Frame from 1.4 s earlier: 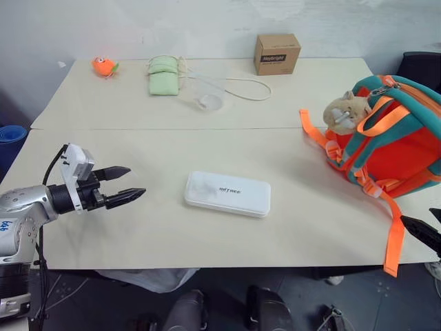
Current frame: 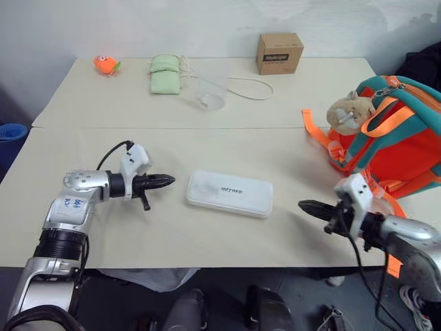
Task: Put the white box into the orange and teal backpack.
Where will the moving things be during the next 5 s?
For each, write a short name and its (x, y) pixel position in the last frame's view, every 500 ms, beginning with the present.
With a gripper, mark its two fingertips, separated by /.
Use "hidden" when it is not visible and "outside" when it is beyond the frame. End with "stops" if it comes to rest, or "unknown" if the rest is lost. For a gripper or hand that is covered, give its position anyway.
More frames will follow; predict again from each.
white box: (229, 194) (238, 195) (240, 195) (246, 195) (247, 191) (234, 173) (218, 152) (221, 132) (224, 111) (199, 85) (207, 108)
orange and teal backpack: (391, 137) (391, 137) (391, 137) (391, 137) (391, 137) (392, 136) (391, 128) (358, 150) (325, 172) (312, 183) (314, 188)
beige plush keychain: (348, 114) (348, 114) (348, 114) (348, 114) (348, 114) (347, 114) (345, 101) (317, 131) (288, 161) (277, 177) (280, 188)
left gripper: (175, 180)/(173, 178) (190, 198)/(188, 196) (195, 198)/(192, 199) (224, 194)/(220, 198) (228, 188)/(225, 192) (214, 172)/(212, 176) (200, 152)/(198, 158) (194, 137)/(192, 143) (188, 122)/(186, 127) (161, 101)/(161, 106) (171, 119)/(170, 119)
right gripper: (298, 204)/(300, 202) (289, 193)/(290, 191) (287, 190)/(289, 188) (286, 190)/(288, 188) (302, 202)/(306, 198) (315, 176)/(325, 172) (326, 143)/(332, 141) (317, 180)/(324, 175) (308, 217)/(315, 208) (303, 238)/(310, 228) (308, 244)/(314, 232)

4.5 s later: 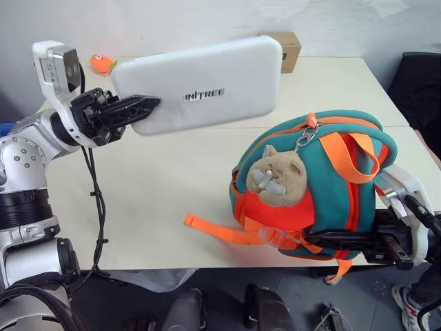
white box: (199, 85) (207, 108) (210, 128) (236, 170) (251, 165) (240, 126) (243, 141) hidden hidden hidden hidden
orange and teal backpack: (312, 183) (314, 188) (317, 189) (322, 191) (324, 186) (324, 182) (324, 181) (323, 170) (321, 169) (319, 171) (316, 172)
beige plush keychain: (277, 177) (280, 188) (287, 192) (297, 208) (298, 192) (286, 181) (285, 175) (282, 162) (280, 159) (278, 158) (258, 139)
left gripper: (161, 101)/(161, 106) (171, 119)/(170, 119) (171, 139)/(170, 130) (208, 173)/(210, 154) (223, 165)/(225, 146) (200, 133)/(198, 124) (207, 146)/(206, 133) (275, 163)/(276, 148) (285, 168)/(287, 146) (277, 170)/(279, 139) (252, 139)/(251, 126)
right gripper: (303, 238)/(310, 228) (308, 244)/(314, 232) (311, 241)/(317, 230) (303, 237)/(309, 227) (299, 228)/(306, 219) (300, 231)/(306, 221) (304, 238)/(309, 227) (293, 220)/(300, 210) (285, 216)/(293, 207) (280, 218)/(287, 209) (283, 220)/(291, 210)

